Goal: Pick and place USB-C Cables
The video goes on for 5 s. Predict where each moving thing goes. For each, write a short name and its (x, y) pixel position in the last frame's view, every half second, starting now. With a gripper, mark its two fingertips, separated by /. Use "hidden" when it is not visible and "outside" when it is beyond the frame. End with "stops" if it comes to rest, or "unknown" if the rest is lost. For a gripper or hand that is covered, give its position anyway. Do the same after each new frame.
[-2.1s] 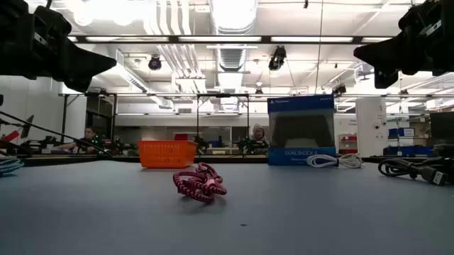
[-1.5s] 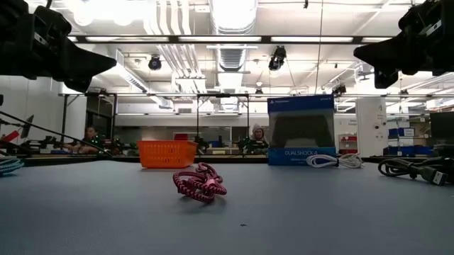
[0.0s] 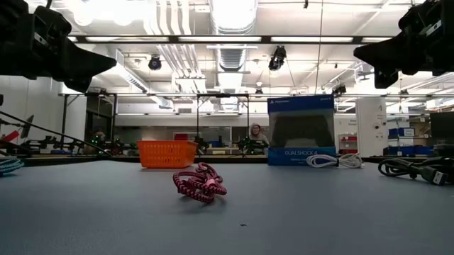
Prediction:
left gripper: (116, 62)/(116, 64) (116, 62)/(116, 64) (115, 42)/(115, 44) (104, 6)/(104, 9) (109, 7)/(109, 10) (136, 16)/(136, 19) (187, 6)/(187, 9) (214, 31)/(215, 32) (190, 60)/(193, 57) (181, 86)/(186, 84) (198, 120)/(204, 119)
right gripper: (354, 51)/(354, 54) (354, 51)/(354, 54) (354, 50)/(354, 53) (352, 49)/(352, 52) (352, 46)/(352, 49) (353, 37)/(353, 40) (353, 40)/(353, 43) stops

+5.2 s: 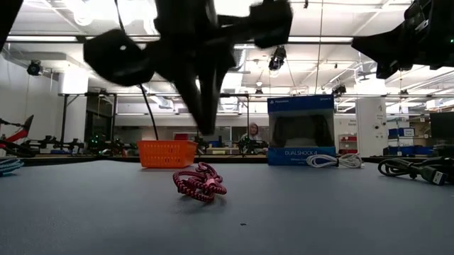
pink braided cable: (200, 183) (200, 183) (197, 182) (195, 182) (188, 182) (187, 152) (188, 114) (184, 84) (183, 89) (176, 106) (170, 120)
left gripper: (205, 134)/(211, 133) (195, 160)/(222, 154) (189, 171)/(224, 166) (185, 176)/(216, 174) (192, 178)/(208, 179) (204, 152)/(212, 154) (204, 117)/(211, 119) (197, 88)/(201, 89) (193, 91)/(196, 91) (183, 107)/(186, 107) (175, 121)/(178, 121)

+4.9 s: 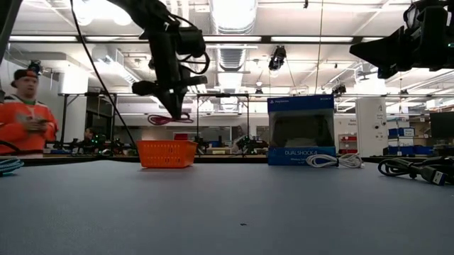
pink braided cable: (170, 119) (170, 126) (170, 133) (170, 139) (169, 144) (168, 145) (167, 147) (166, 150) stops
left gripper: (175, 120)/(178, 120) (176, 126)/(179, 126) (177, 133)/(180, 133) (176, 139)/(179, 139) (175, 143)/(178, 143) (174, 144)/(177, 144) (172, 146)/(175, 146) (170, 148)/(173, 148) stops

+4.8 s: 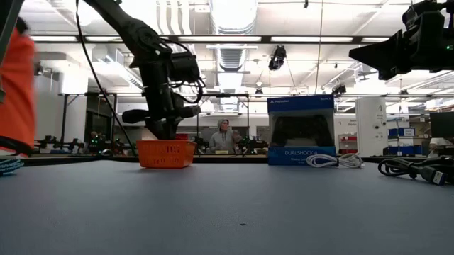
left gripper: (167, 149)/(172, 149) (165, 149)/(174, 149) (170, 141)/(179, 140) (170, 148)/(178, 147) (171, 155)/(176, 154) (173, 155)/(177, 154) (184, 129)/(187, 128) (166, 107)/(169, 106) (105, 110)/(109, 109) (52, 113)/(59, 113) (33, 119)/(41, 119)

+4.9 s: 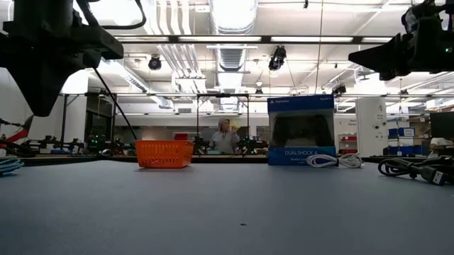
teal braided cable: (6, 167) (6, 167) (6, 167) (6, 167) (7, 168) (7, 168) (8, 168) (18, 168) (37, 161) (110, 108) (173, 59)
left gripper: (39, 115)/(46, 115) (10, 132)/(18, 131) (0, 149)/(11, 147) (0, 166)/(4, 160) (0, 183)/(6, 177) (0, 183)/(6, 177) (0, 182)/(7, 177) (2, 178)/(11, 176) (49, 164)/(57, 162) (123, 104)/(128, 102) (183, 51)/(186, 48)

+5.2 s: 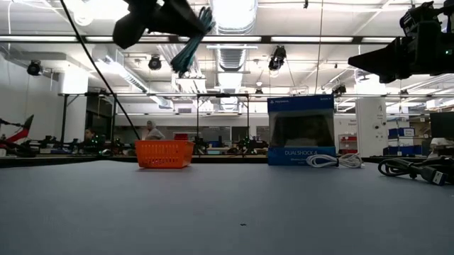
teal braided cable: (192, 43) (202, 56) (197, 81) (166, 101) (152, 92) (162, 98) (167, 122) (167, 127) (167, 132) (168, 140) (163, 147)
left gripper: (201, 34)/(204, 31) (210, 51)/(212, 48) (203, 78)/(205, 76) (173, 102)/(176, 101) (160, 97)/(164, 97) (169, 103)/(172, 102) (173, 126)/(176, 126) (174, 130)/(177, 130) (174, 136)/(177, 136) (174, 143)/(177, 143) (165, 148)/(169, 148)

